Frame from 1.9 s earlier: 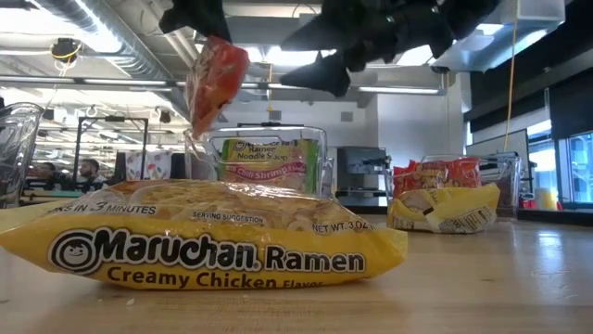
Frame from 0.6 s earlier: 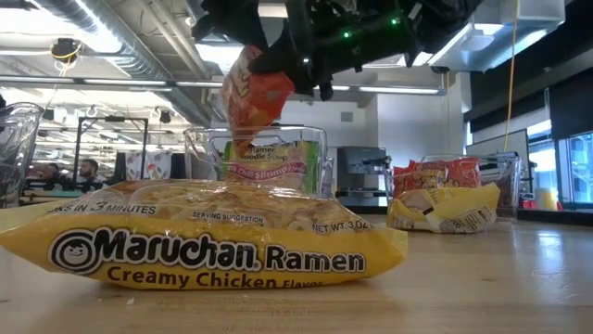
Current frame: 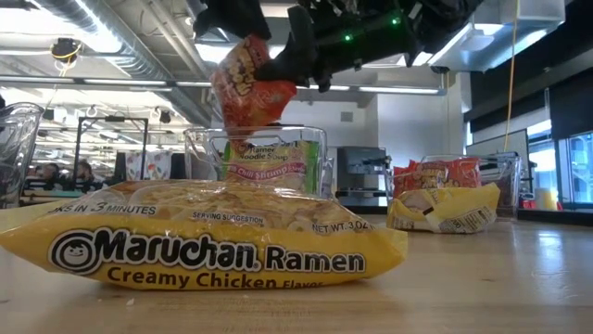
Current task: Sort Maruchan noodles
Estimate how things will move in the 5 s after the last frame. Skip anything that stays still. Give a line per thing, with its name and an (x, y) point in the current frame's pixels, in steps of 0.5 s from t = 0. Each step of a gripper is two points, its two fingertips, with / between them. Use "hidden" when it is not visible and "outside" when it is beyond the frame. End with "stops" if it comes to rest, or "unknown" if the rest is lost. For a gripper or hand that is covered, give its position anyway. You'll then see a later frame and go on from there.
red noodle packet: (253, 94) (283, 71) (353, 68) (406, 100) (452, 135) (454, 172) (459, 186) stops
robot's left gripper: (266, 45)/(271, 40) (231, 9)/(234, 4) (247, 4)/outside (247, 27)/(245, 20) (248, 31)/(247, 24) (248, 31)/(247, 24) (248, 31)/(246, 25) (248, 32)/(246, 25) (248, 34)/(247, 27) (251, 58)/(251, 53) (250, 62)/(250, 58)
robot's right gripper: (256, 76)/(257, 76) (285, 60)/(285, 60) (351, 55)/(351, 55) (411, 111)/(411, 111) (443, 125)/(443, 125) (444, 162)/(444, 162) (443, 177)/(442, 177) (445, 161)/(439, 158) (384, 131)/(383, 132) (344, 175)/(345, 174) (316, 173)/(316, 174)

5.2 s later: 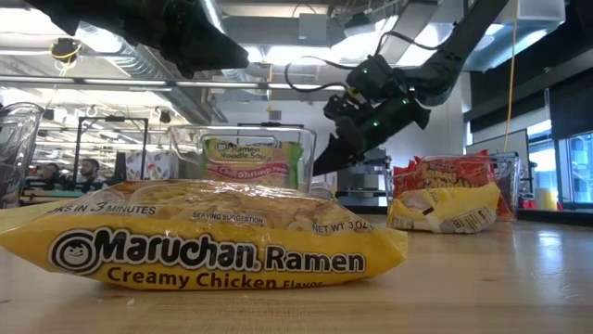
yellow creamy chicken ramen packet: (309, 199) (309, 199) (309, 199) (309, 199) (309, 197) (313, 188) (319, 176) (334, 168) (348, 136) (359, 98) (369, 65)
robot's left gripper: (250, 62)/(250, 58) (249, 66)/(249, 62) (249, 67)/(249, 62) (250, 70)/(251, 66) (250, 70)/(251, 66) (250, 70)/(251, 66) (250, 70)/(251, 66) (250, 70)/(251, 66) (250, 69)/(251, 64) (255, 64)/(256, 54) (327, 16)/(327, 14)
robot's right gripper: (306, 171)/(307, 172) (313, 152)/(320, 150) (308, 193)/(313, 192) (310, 193)/(312, 193) (310, 185)/(312, 185) (314, 177)/(315, 177) (319, 162)/(320, 162) (338, 152)/(339, 153) (355, 122)/(354, 124) (366, 83)/(362, 88) (374, 49)/(368, 58)

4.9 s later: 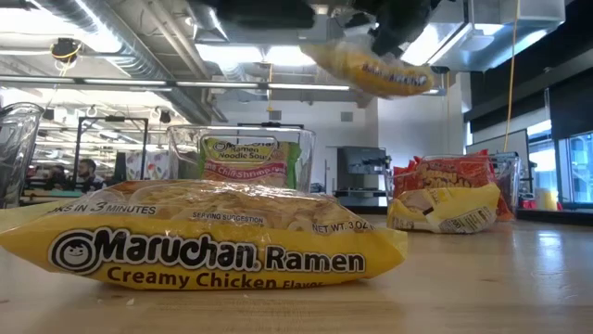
yellow creamy chicken ramen packet: (369, 68) (368, 54) (367, 54) (345, 65) (336, 59) (321, 54) (301, 52) (280, 50) (275, 43) (271, 35) (269, 30)
robot's left gripper: (313, 23)/(314, 16) outside/(324, 3) (269, 23)/(277, 29) (249, 41)/(252, 29) (236, 21)/(236, 1) (239, 41)/(245, 8) (259, 60)/(269, 26) (273, 59)/(282, 29) (275, 50)/(279, 36) (272, 36)/(273, 25) (270, 32)/(271, 21)
robot's right gripper: (372, 57)/(367, 65) (374, 45)/(368, 55) (373, 45)/(367, 54) (352, 52)/(346, 59) (345, 42)/(339, 48) (337, 45)/(333, 50) (319, 34)/(317, 39) (292, 23)/(291, 28) (300, 13)/(298, 23) (377, 37)/(362, 57) (352, 2)/(337, 34)

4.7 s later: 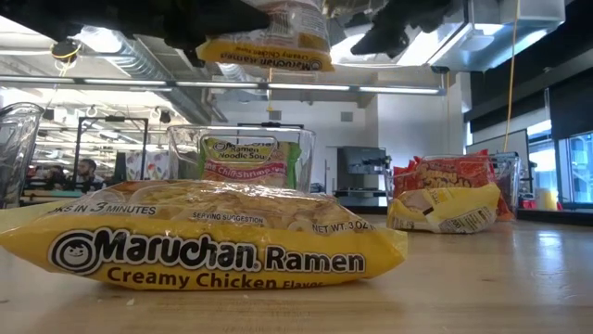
yellow creamy chicken ramen packet: (269, 32) (269, 29) (270, 25) (271, 23) (271, 21) (272, 19) (271, 17) (279, 20) (295, 35) (313, 34) (332, 27)
robot's left gripper: (269, 32)/(270, 21) (270, 29)/(271, 18) (271, 27)/(271, 16) (272, 18)/(271, 5) (272, 18)/(272, 5) (272, 15)/(272, 2) (272, 19)/(272, 5) (251, 10)/outside outside outside outside
robot's right gripper: (372, 27)/(356, 51) (339, 5)/(324, 38) (315, 6)/(300, 41) outside/(298, 33) outside/(296, 44) outside/(283, 32) (291, 1)/(284, 24) (294, 14)/(291, 27) (311, 50)/(307, 59) (360, 21)/(349, 33) (389, 7)/(377, 23)

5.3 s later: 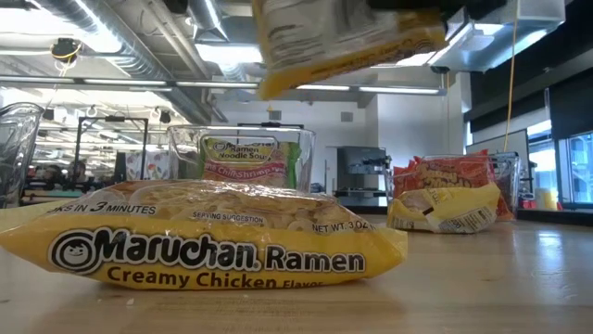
yellow creamy chicken ramen packet: (343, 23) (320, 42) (315, 27) (307, 19) (297, 15) (294, 20) (292, 32) (296, 54) (317, 69) (329, 52) (345, 35)
robot's left gripper: outside (276, 20)/outside (274, 13)/outside (273, 10)/outside outside (255, 13)/outside (256, 17)/outside (239, 13)/outside (226, 4)/outside outside (239, 12)/outside
robot's right gripper: (370, 2)/(360, 21) (344, 21)/(337, 37) outside/(326, 13) outside/(325, 15) (393, 26)/(371, 59) (322, 6)/(314, 40) (299, 42)/(298, 49) (307, 70)/(305, 74) (335, 92)/(333, 92) (346, 84)/(343, 82) (365, 53)/(366, 43)

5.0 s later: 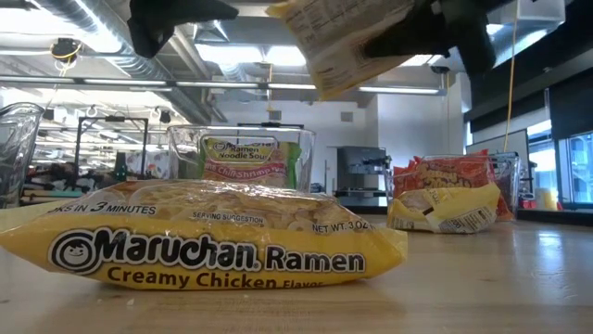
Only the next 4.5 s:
yellow creamy chicken ramen packet: (345, 35) (342, 43) (339, 45) (339, 40) (339, 36) (339, 32) (336, 33) (334, 34) (334, 27) (332, 5)
robot's left gripper: (239, 12)/outside (262, 6)/outside (291, 14)/outside (304, 38)/outside (310, 52)/(320, 9) (310, 35)/outside (308, 43)/(318, 2) (309, 42)/(318, 4) (313, 22)/(316, 11) outside
robot's right gripper: (365, 53)/(366, 43) (362, 59)/(363, 47) (357, 64)/(357, 52) (362, 56)/(360, 41) (355, 60)/(353, 45) (354, 51)/(354, 37) (352, 48)/(353, 35) (348, 54)/(348, 40) (347, 59)/(348, 36) (357, 64)/(359, 31)

